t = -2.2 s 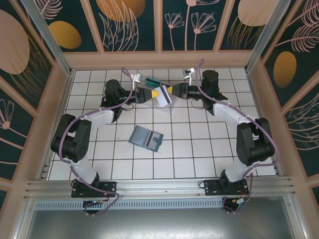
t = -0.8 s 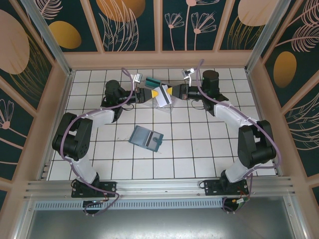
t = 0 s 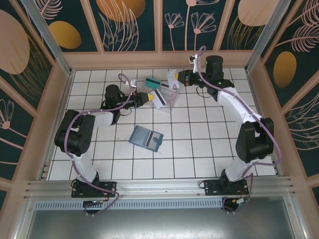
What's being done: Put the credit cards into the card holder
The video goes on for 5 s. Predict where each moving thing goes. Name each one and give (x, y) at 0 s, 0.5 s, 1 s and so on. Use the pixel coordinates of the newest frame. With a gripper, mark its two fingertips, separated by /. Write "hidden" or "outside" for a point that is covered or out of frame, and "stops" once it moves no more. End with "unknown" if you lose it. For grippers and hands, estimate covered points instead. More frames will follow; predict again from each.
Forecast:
white card with black stripe: (158, 99) (150, 99) (148, 101) (148, 101) (148, 101) (148, 102) (149, 102) (150, 103) (152, 109) (155, 115) (155, 124)
white patterned card: (173, 80) (168, 91) (167, 93) (168, 94) (169, 95) (170, 96) stops
robot's left gripper: (153, 97)/(153, 97) (145, 97)/(146, 97) (143, 100)/(143, 100) (143, 101)/(143, 101) (143, 101)/(143, 101) (143, 101)/(143, 101) (143, 100)/(143, 100) (145, 101)/(145, 101) (152, 106)/(152, 106) (152, 105)/(152, 105) (132, 117)/(136, 116)
robot's right gripper: (176, 76)/(176, 76) (169, 87)/(169, 87) (166, 87)/(166, 87) (167, 99)/(167, 99) (167, 93)/(167, 93) (169, 94)/(169, 94) (168, 98)/(170, 96) (168, 90)/(172, 88) (160, 106)/(161, 106) (160, 105)/(160, 105) (156, 133)/(156, 133)

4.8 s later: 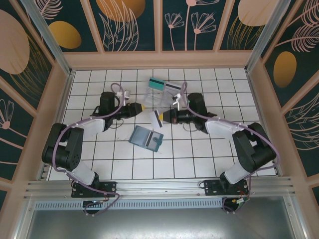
white card with black stripe: (156, 119) (153, 131) (152, 140) (154, 139) (154, 137) (150, 137) stops
blue card holder wallet: (146, 138) (146, 138) (147, 138) (150, 138) (152, 137) (152, 137) (153, 137) stops
robot's left gripper: (141, 109)/(144, 108) (126, 128)/(129, 127) (131, 135)/(132, 135) (134, 137)/(135, 137) (136, 138)/(137, 138) (136, 138)/(137, 138) (137, 138)/(137, 138) (137, 139)/(138, 139) (138, 139)/(139, 138) (140, 140)/(142, 138) (143, 138)/(144, 136)
robot's right gripper: (159, 117)/(159, 117) (154, 139)/(154, 139) (154, 138)/(154, 139) (158, 138)/(158, 138) (160, 136)/(160, 136) (157, 135)/(157, 135) (151, 135)/(151, 135) (153, 132)/(158, 133) (146, 127)/(151, 127) (146, 134)/(152, 133) (146, 134)/(152, 133)

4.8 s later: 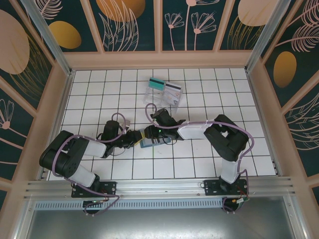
robot's left gripper: (142, 139)/(144, 137) (143, 137)/(144, 136) (142, 137)/(143, 136) (134, 136)/(140, 132) (137, 133)/(142, 128) (140, 133)/(143, 129) (142, 131)/(142, 131) stops

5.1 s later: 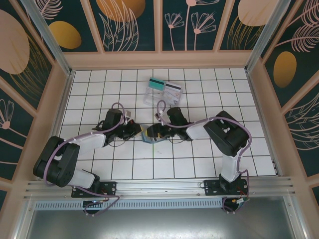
white card with black stripe: (149, 134) (149, 133) (149, 133) (149, 134) (148, 134) (146, 131) (144, 128) (146, 129) (154, 131) stops
blue card holder wallet: (155, 133) (154, 133) (154, 133) (154, 133) (153, 133) (151, 131) (144, 129) (142, 130) (149, 132) stops
robot's left gripper: (142, 130)/(142, 130) (142, 129)/(142, 129) (141, 130)/(141, 129) (141, 130)/(141, 130) (140, 130)/(140, 130) (138, 127)/(138, 127) (132, 126)/(132, 126) (129, 123)/(129, 123) (137, 128)/(138, 128) (133, 125)/(142, 123) (126, 118)/(137, 115)
robot's right gripper: (146, 134)/(151, 135) (144, 134)/(150, 135) (145, 135)/(150, 135) (147, 134)/(151, 135) (148, 133)/(152, 135) (146, 132)/(151, 134) (147, 133)/(153, 135) (149, 132)/(155, 134) (171, 120)/(179, 122) (179, 99)/(187, 99) (170, 95)/(178, 94)

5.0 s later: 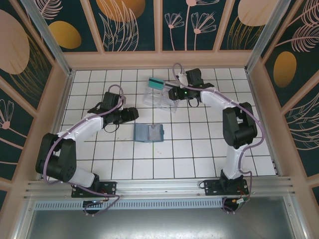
robot's left gripper: (126, 118)/(137, 115) (131, 114)/(140, 111) (131, 113)/(141, 110) (128, 102)/(137, 98) (136, 99)/(141, 97) (140, 101)/(145, 99) stops
robot's right gripper: (170, 95)/(178, 94) (168, 95)/(175, 93) (171, 96)/(178, 94) (173, 96)/(181, 94) (176, 99)/(186, 97) (176, 99)/(186, 97) (172, 102)/(187, 99) (171, 102)/(185, 99) (173, 96)/(185, 94) (174, 95)/(181, 94) (176, 95)/(178, 94)

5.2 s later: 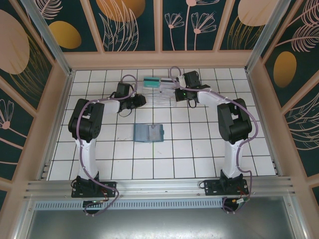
robot's right gripper: (177, 94)/(177, 94) (175, 93)/(175, 93) (169, 92)/(182, 89) (169, 95)/(181, 92) (170, 92)/(180, 90) (171, 89)/(178, 88) (169, 90)/(180, 88) (168, 94)/(179, 91) (168, 93)/(179, 91) (169, 89)/(179, 87) (170, 88)/(177, 87)

